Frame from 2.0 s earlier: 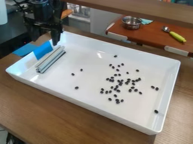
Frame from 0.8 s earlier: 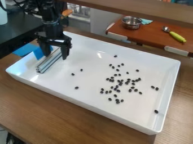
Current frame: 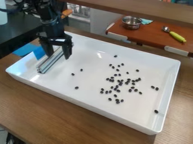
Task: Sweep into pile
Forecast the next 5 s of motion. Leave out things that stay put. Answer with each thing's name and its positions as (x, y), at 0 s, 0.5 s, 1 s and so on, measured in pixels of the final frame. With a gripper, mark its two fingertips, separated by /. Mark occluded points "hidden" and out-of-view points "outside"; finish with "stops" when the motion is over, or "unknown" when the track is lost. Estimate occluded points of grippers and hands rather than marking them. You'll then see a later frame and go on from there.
silver aluminium bar: (52, 60) (52, 60) (52, 60) (52, 60) (51, 60) (52, 60) (57, 64) (68, 69) (86, 77) (104, 85) (123, 89)
black beans: (121, 84) (121, 84) (121, 84) (121, 84) (121, 84) (121, 84) (121, 84) (121, 84) (123, 84) (124, 85) (132, 86)
black robot gripper: (50, 57)/(67, 59) (46, 53)/(64, 57) (43, 51)/(61, 56) (42, 54)/(59, 60) (42, 58)/(56, 63) (43, 64)/(52, 68) (49, 69)/(58, 73) (60, 73)/(69, 77) (78, 83)/(87, 87) (96, 92)/(106, 97) (115, 96)/(126, 102)

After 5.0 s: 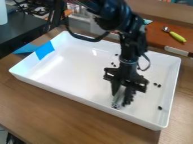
silver aluminium bar: (123, 89) (138, 103) (116, 75) (87, 45) (73, 47) (85, 57) (92, 61) (98, 66) (107, 72) (120, 80) (134, 90)
black beans: (132, 86) (141, 95) (144, 97) (145, 97) (145, 97) (145, 97) (145, 97) (145, 97) (146, 98) (148, 99) (151, 101)
black robot gripper: (115, 96)/(126, 102) (129, 109)/(142, 115) (107, 80)/(119, 85) (79, 49)/(89, 53) (67, 52)/(75, 56) (75, 62)/(83, 66) (82, 66)/(90, 71) (89, 70)/(96, 75) (97, 76)/(105, 82) (110, 84)/(118, 91) (125, 94)/(134, 101)

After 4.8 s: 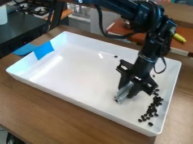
silver aluminium bar: (130, 87) (137, 90) (127, 74) (98, 53) (89, 58) (97, 61) (106, 65) (117, 72) (127, 79) (124, 72) (122, 66)
black beans: (150, 100) (153, 101) (154, 102) stops
black robot gripper: (120, 91)/(129, 98) (127, 93)/(137, 101) (119, 77)/(128, 82) (90, 57)/(100, 61) (80, 62)/(88, 67) (89, 64)/(97, 70) (98, 68)/(107, 74) (109, 75)/(117, 81) (119, 82)/(127, 88) (117, 76)/(125, 81) (115, 69)/(123, 74)

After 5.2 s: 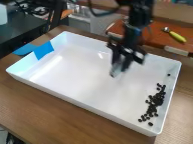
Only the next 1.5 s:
silver aluminium bar: (121, 63) (98, 50) (98, 54) (102, 61)
black robot gripper: (114, 67)/(123, 71) (90, 54)/(99, 58) (89, 58)/(98, 63) (93, 64)/(102, 70)

